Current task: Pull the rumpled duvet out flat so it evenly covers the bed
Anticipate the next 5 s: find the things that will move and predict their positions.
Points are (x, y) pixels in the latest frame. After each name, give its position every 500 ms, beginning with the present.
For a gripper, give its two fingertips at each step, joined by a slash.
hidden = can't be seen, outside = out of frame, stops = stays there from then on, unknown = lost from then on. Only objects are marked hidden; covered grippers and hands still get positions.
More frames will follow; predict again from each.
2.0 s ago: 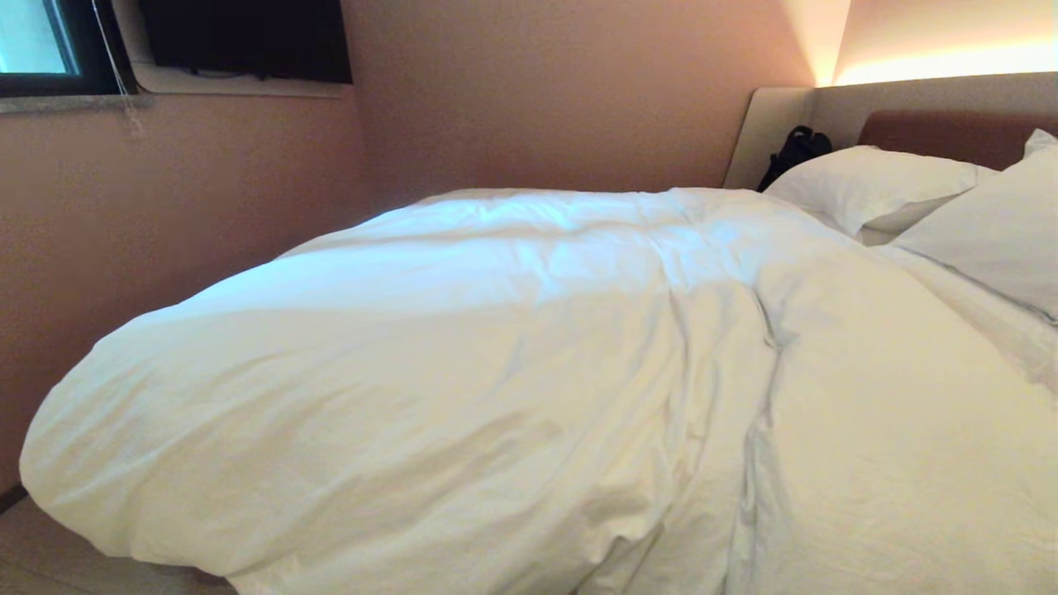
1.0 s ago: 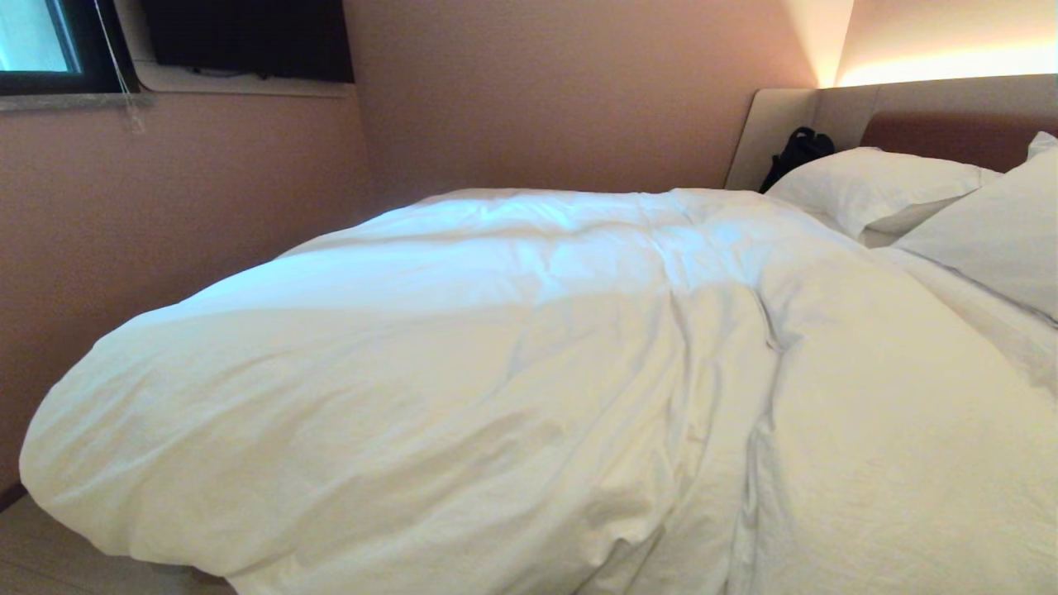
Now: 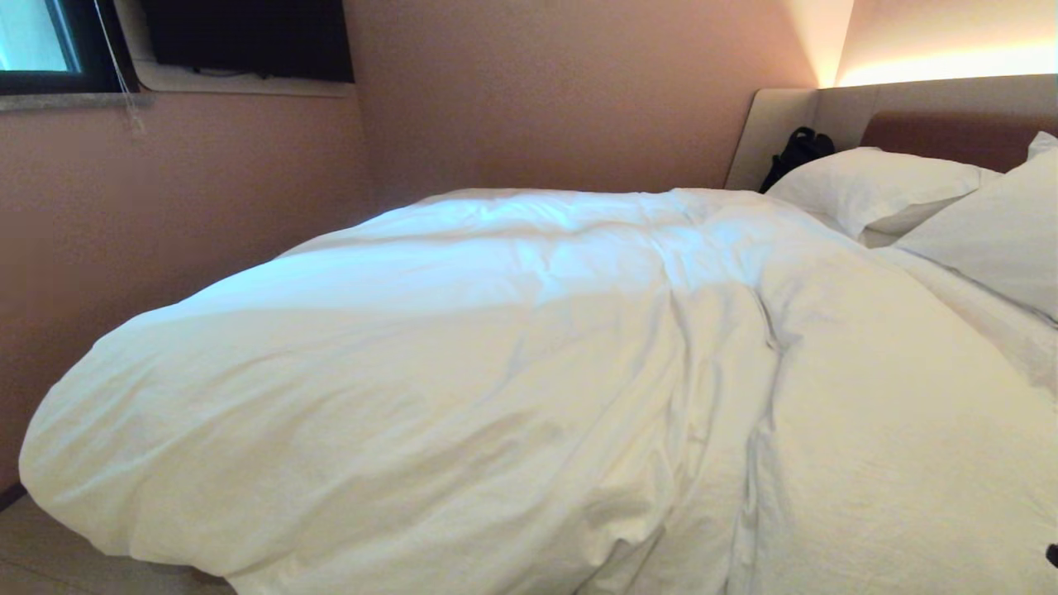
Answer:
robot's right gripper: (1056, 560)/(1056, 560) (996, 520)/(996, 520) (1015, 452)/(1015, 452) (1041, 410)/(1041, 410) (1054, 380)/(1055, 380) outside outside outside outside outside (1052, 385)/(1053, 385)

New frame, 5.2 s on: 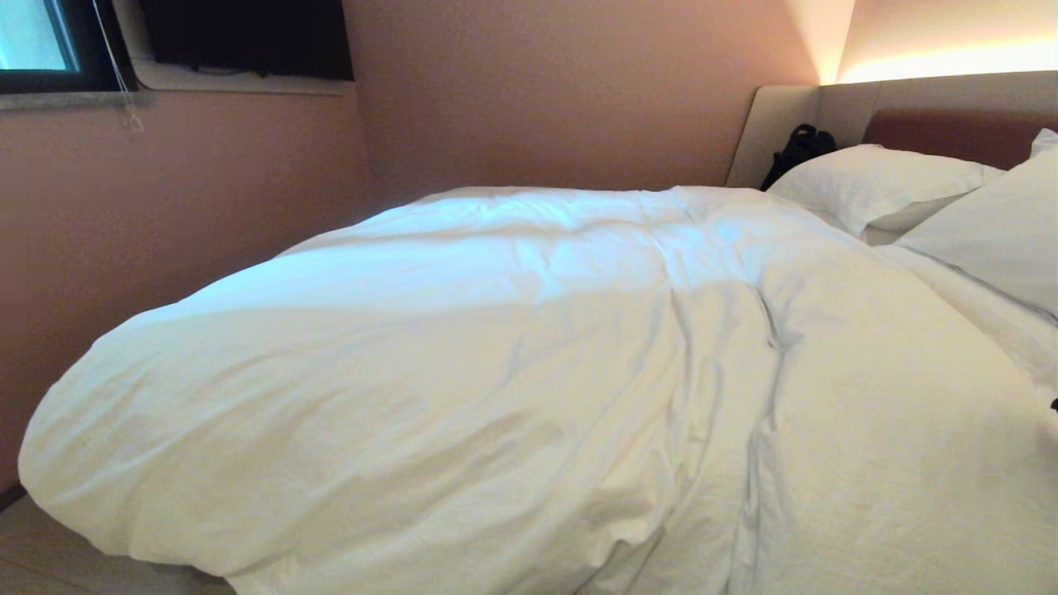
robot's right gripper: outside outside outside outside outside outside (1053, 568)/outside (1023, 563)/outside (1025, 558)/(1048, 562) (1044, 557)/(1044, 557) outside

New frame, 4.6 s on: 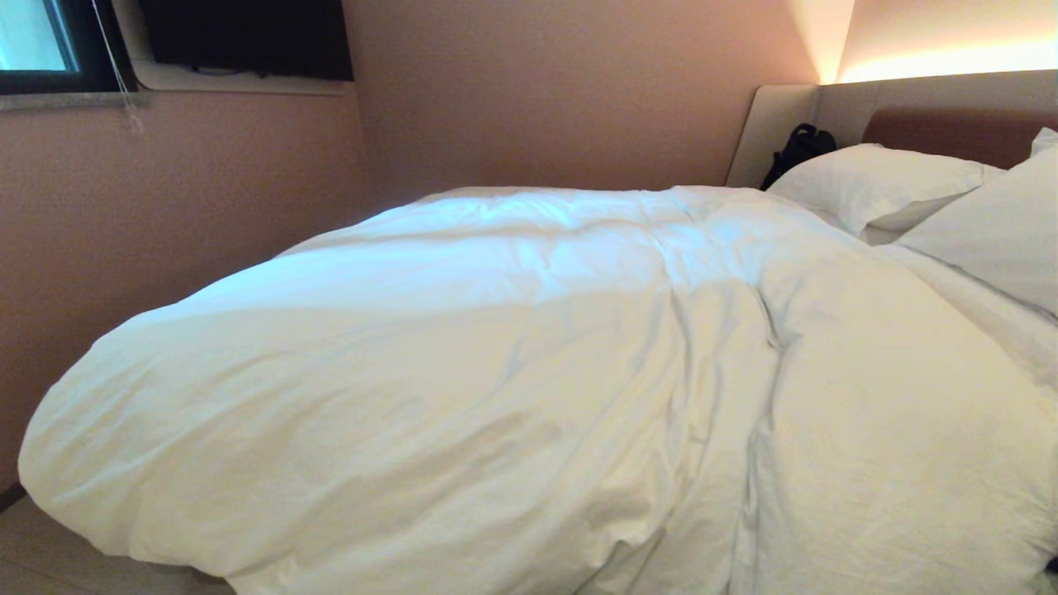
robot's right gripper: (1052, 556)/(1053, 556) outside outside outside outside outside outside outside outside outside outside

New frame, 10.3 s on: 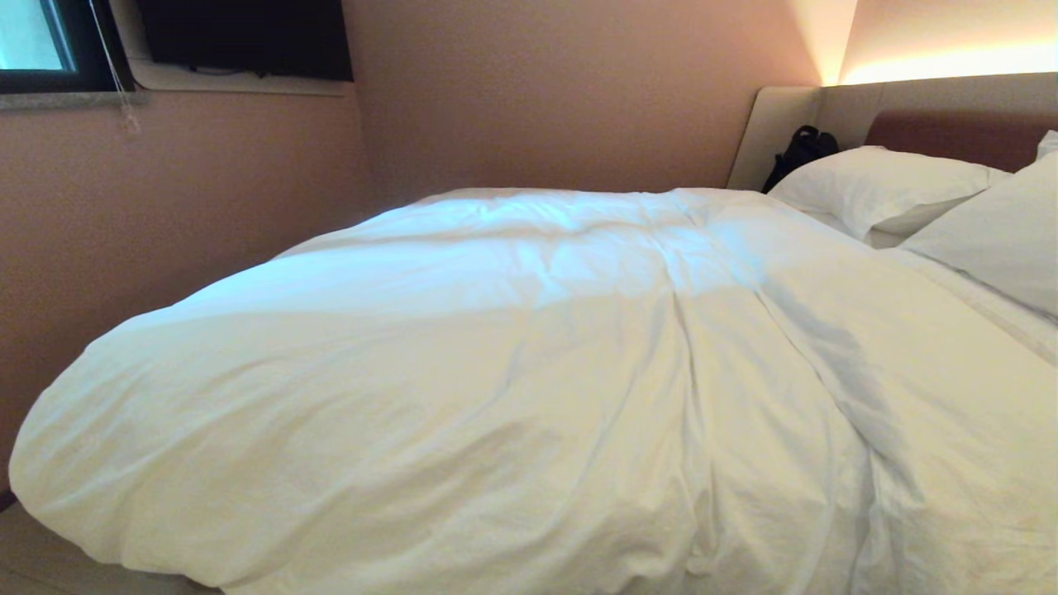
robot's right gripper: outside outside outside outside outside (927, 348)/(927, 348) outside stops

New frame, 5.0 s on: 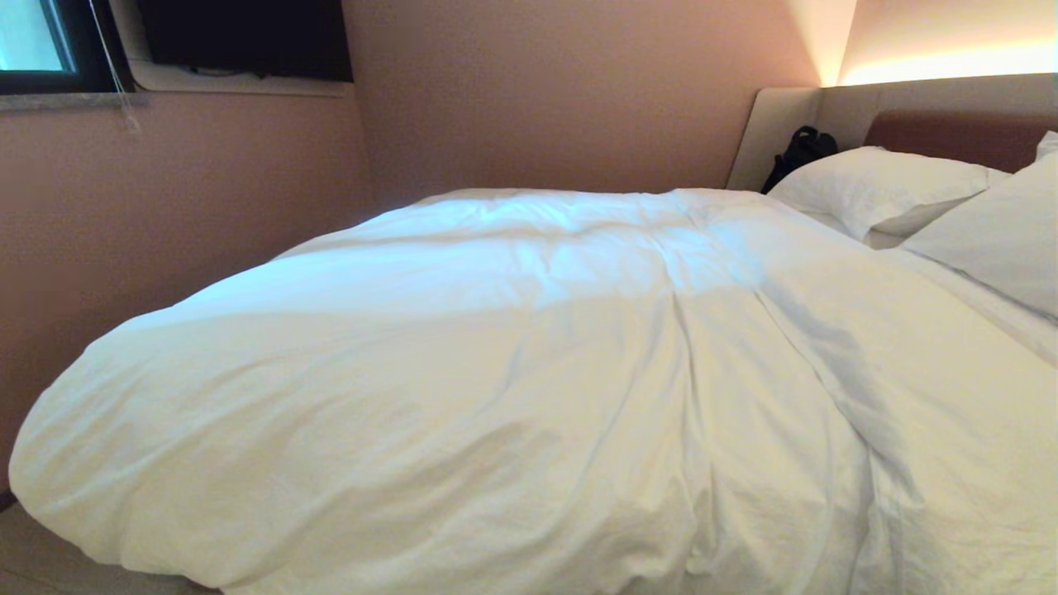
white duvet: (589, 400) (589, 400) (589, 400) (589, 400) (589, 400) (589, 400) (589, 400) (607, 400) (634, 400) (662, 400) (690, 400)

